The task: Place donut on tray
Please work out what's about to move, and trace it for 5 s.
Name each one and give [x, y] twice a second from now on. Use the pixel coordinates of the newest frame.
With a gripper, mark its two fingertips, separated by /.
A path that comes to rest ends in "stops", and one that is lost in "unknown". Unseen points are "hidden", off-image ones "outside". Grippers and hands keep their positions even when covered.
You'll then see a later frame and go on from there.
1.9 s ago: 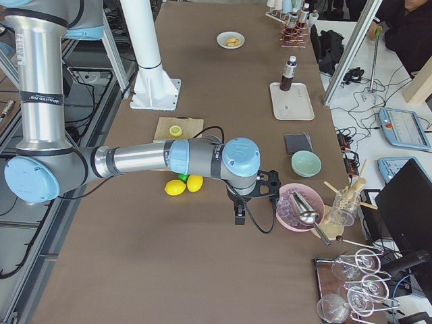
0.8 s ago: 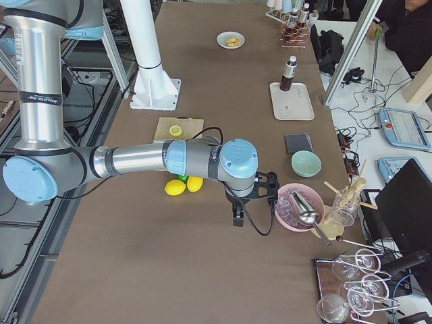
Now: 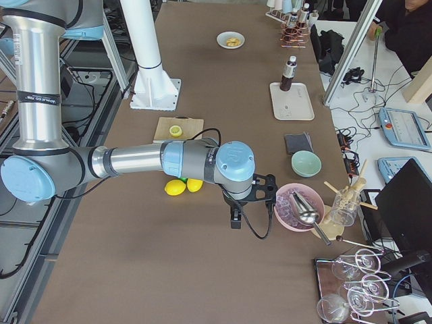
robot's left gripper: outside outside outside/[245, 0] outside [246, 1]/[244, 6] [242, 14]/[241, 19] [240, 24]/[238, 28] [239, 29]/[236, 33] [238, 32]/[236, 35] stops
robot's right gripper: [238, 195]/[237, 221] [238, 195]/[237, 221] [238, 195]/[237, 221] [238, 196]/[237, 222] [236, 197]/[235, 224] [236, 198]/[234, 225] [233, 200]/[231, 227] [232, 201]/[229, 228] [234, 196]/[231, 223] [236, 188]/[235, 214] [249, 166]/[249, 191]

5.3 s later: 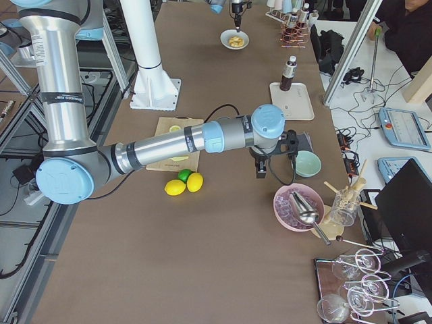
white plate: [235, 39] [241, 32] [246, 30] [247, 37] [249, 44] [241, 53] [232, 61] [225, 69] [223, 73] [223, 75] [223, 77]
golden donut: [236, 42] [243, 35] [248, 33] [251, 40] [253, 47] [245, 56] [236, 65] [229, 72] [228, 76] [228, 78] [228, 80]
robot's left gripper: [238, 32]/[238, 32] [243, 23]/[243, 23] [250, 21]/[250, 21] [254, 28]/[254, 28] [247, 37]/[247, 37] [237, 45]/[237, 45] [228, 53]/[228, 53] [220, 60]/[220, 60] [219, 63]/[219, 63] stops
robot's right gripper: [258, 150]/[259, 173] [268, 123]/[269, 143] [267, 113]/[270, 131] [261, 100]/[262, 118] [251, 87]/[251, 105] [239, 82]/[240, 99] [233, 81]/[233, 98] [229, 78]/[229, 95] [225, 78]/[224, 94] [224, 80]/[224, 95] [224, 84]/[224, 90]

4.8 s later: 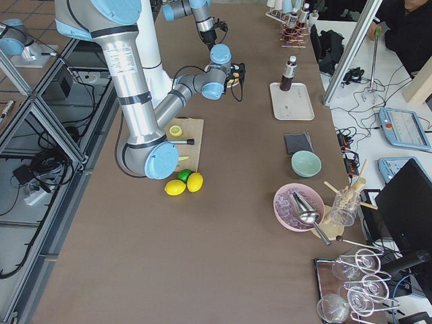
white plate: [223, 77] [223, 77] [223, 77] [224, 78] [225, 79] [226, 81] [230, 83] [250, 89] [269, 86] [282, 85] [290, 88]
golden donut: [228, 80] [228, 80] [228, 80] [229, 81] [230, 82] [231, 84] [235, 86] [256, 90] [274, 88] [287, 88] [294, 91]
robot's left gripper: [218, 63]/[218, 64] [215, 66]/[215, 66] [214, 66]/[215, 66] [215, 66]/[215, 66] [214, 64]/[216, 66] [215, 58]/[219, 62] [218, 55]/[224, 58] [222, 52]/[228, 56] [223, 51]/[229, 55] [233, 43]/[238, 48] [245, 26]/[248, 33]
robot's right gripper: [224, 83]/[224, 93] [224, 84]/[224, 90] [225, 86]/[225, 89] [225, 88]/[225, 89] [226, 89]/[226, 89] [227, 90]/[227, 91] [226, 93]/[226, 94] [242, 99]/[242, 100] [261, 94]/[260, 94] [274, 94]/[273, 94] [282, 97]/[282, 97]

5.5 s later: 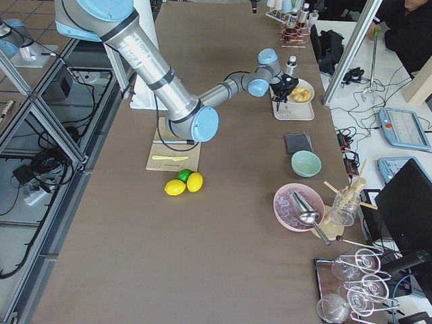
white plate: [296, 90] [295, 94] [294, 97] [292, 100] stops
golden donut: [300, 95] [299, 97] [298, 100] [297, 103] stops
robot's left gripper: [254, 4]/[254, 12] outside outside outside outside outside outside outside outside outside outside
robot's right gripper: [286, 102]/[285, 103] [281, 106]/[280, 106] [277, 108]/[277, 109] [284, 110]/[284, 110] [289, 105]/[285, 111] [297, 94]/[290, 107] [285, 121]/[284, 135] [261, 159]/[265, 175] [243, 194]/[248, 218] [230, 213]/[232, 241] [224, 220]/[225, 248]

